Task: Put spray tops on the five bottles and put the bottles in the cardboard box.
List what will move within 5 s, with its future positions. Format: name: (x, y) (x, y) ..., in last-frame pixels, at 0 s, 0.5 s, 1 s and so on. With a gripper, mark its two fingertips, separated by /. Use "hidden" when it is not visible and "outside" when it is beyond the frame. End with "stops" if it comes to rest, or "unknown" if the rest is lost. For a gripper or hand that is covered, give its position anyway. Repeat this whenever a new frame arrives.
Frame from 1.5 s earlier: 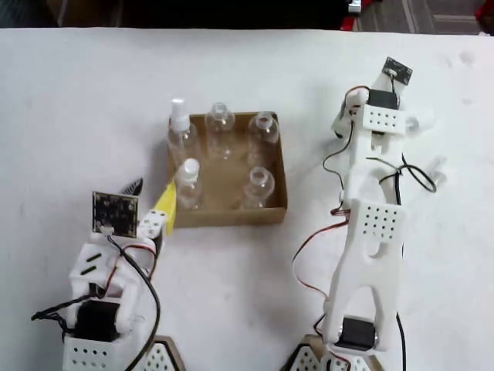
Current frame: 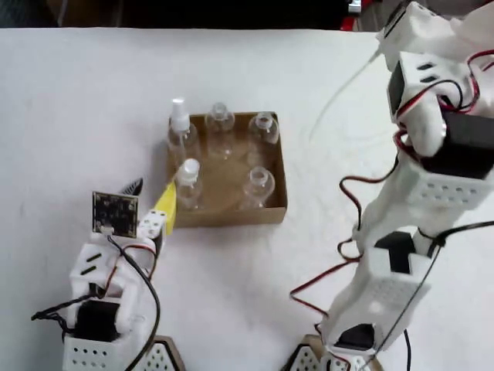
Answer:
white spray top with tube: (372, 60) (335, 106) (314, 134) (314, 111) (275, 63) (224, 49) (216, 48) (218, 48) (210, 59) (209, 60) (212, 64)
right gripper: (389, 32)/(406, 37) (348, 73)/(368, 76) (323, 90)/(344, 92) (320, 61)/(342, 61) (275, 26)/(296, 24) (212, 20)/(233, 14) (201, 20)/(222, 13) (204, 21)/(225, 14) (194, 33)/(215, 27) (191, 34)/(212, 28) (196, 36)/(216, 29)

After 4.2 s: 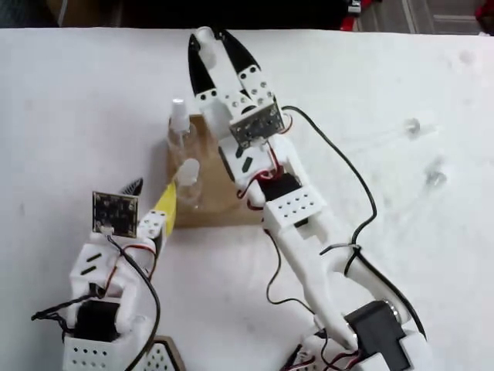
white spray top with tube: (210, 59) (208, 60) (215, 66) (218, 83) (220, 100) (223, 107) (221, 106) (230, 124) (235, 133) (235, 135) hidden
clear plastic bottle: (220, 132) (220, 132) (220, 132) (220, 132) (222, 134) (225, 138) (222, 138) (231, 147) (235, 153) stops
right gripper: (193, 34)/(215, 28) (190, 35)/(211, 29) (201, 37)/(219, 29) (208, 59)/(224, 50) (209, 80)/(225, 72) (211, 87)/(225, 80) (208, 85)/(224, 77) (212, 94)/(234, 82) stops

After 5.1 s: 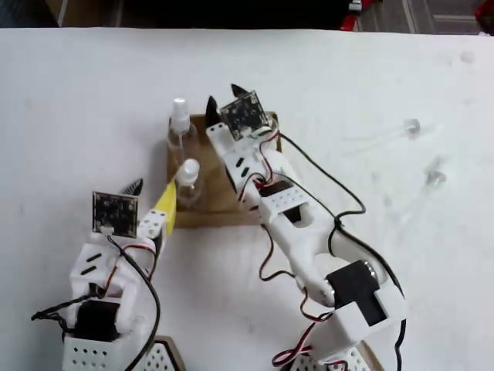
right gripper: (211, 96)/(232, 83) (209, 94)/(254, 73) (241, 60)/(297, 42) (406, 28)/(457, 32) (418, 104)/(451, 121) (414, 120)/(438, 137) (404, 124)/(423, 136) (400, 123)/(413, 131) (379, 109)/(394, 115) (373, 115)/(389, 119) (352, 139)/(368, 140)

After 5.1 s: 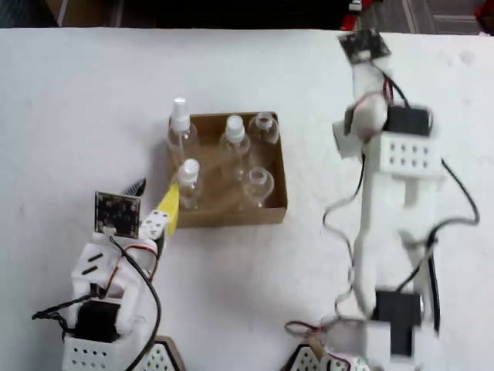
white spray top with tube: hidden hidden (332, 164) (331, 162) (330, 160) (330, 160) (334, 145) (337, 129) (331, 142) (320, 116) (307, 66)
right gripper: (347, 145)/(363, 145) (328, 165)/(343, 162) (323, 165)/(341, 161) (322, 159)/(343, 156) (322, 153)/(344, 151) (323, 155)/(342, 155) (330, 138)/(345, 138) (333, 116)/(350, 115) (324, 124)/(342, 121) (315, 93)/(334, 90) (307, 35)/(327, 34)

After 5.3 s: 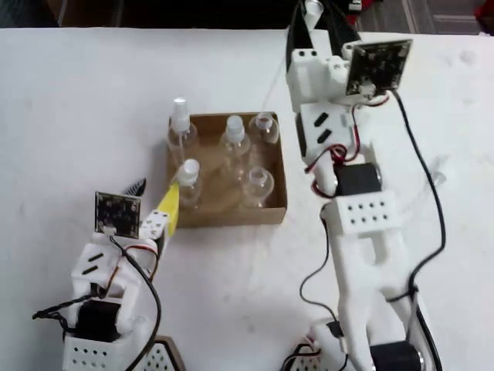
white spray top with tube: (299, 36) (297, 38) (295, 41) (286, 61) (277, 84) (274, 101) (272, 109) (266, 115) (264, 116) (266, 117) (267, 121)
right gripper: (302, 0)/(323, 0) (298, 5)/(319, 4) (293, 11)/(315, 8) (282, 32)/(301, 29) (270, 58)/(287, 54) (267, 79)/(283, 73) (264, 88)/(280, 83) (256, 96)/(271, 92) (252, 100)/(268, 94) (254, 103)/(272, 95) (254, 102)/(279, 91)

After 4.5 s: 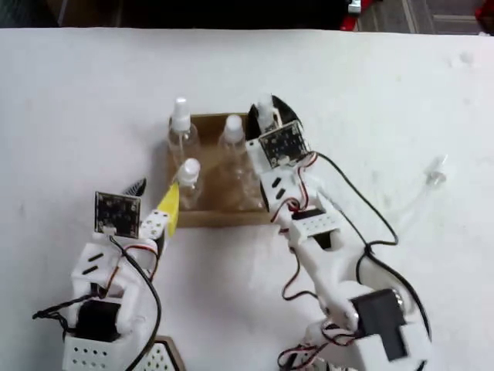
left gripper: (146, 179)/(177, 181) (146, 179)/(177, 181) (146, 179)/(177, 181) (122, 175)/(154, 176) (81, 186)/(122, 188) (41, 221)/(97, 228) (7, 263)/(64, 277) (0, 292)/(47, 307) (0, 300)/(43, 315) (11, 286)/(54, 299) (40, 247)/(86, 256)
right gripper: (254, 103)/(272, 95) (254, 102)/(279, 91) (261, 97)/(287, 83) (289, 121)/(317, 110) (325, 153)/(353, 146) (351, 163)/(379, 160) (355, 168)/(383, 166) (354, 170)/(382, 167) stops

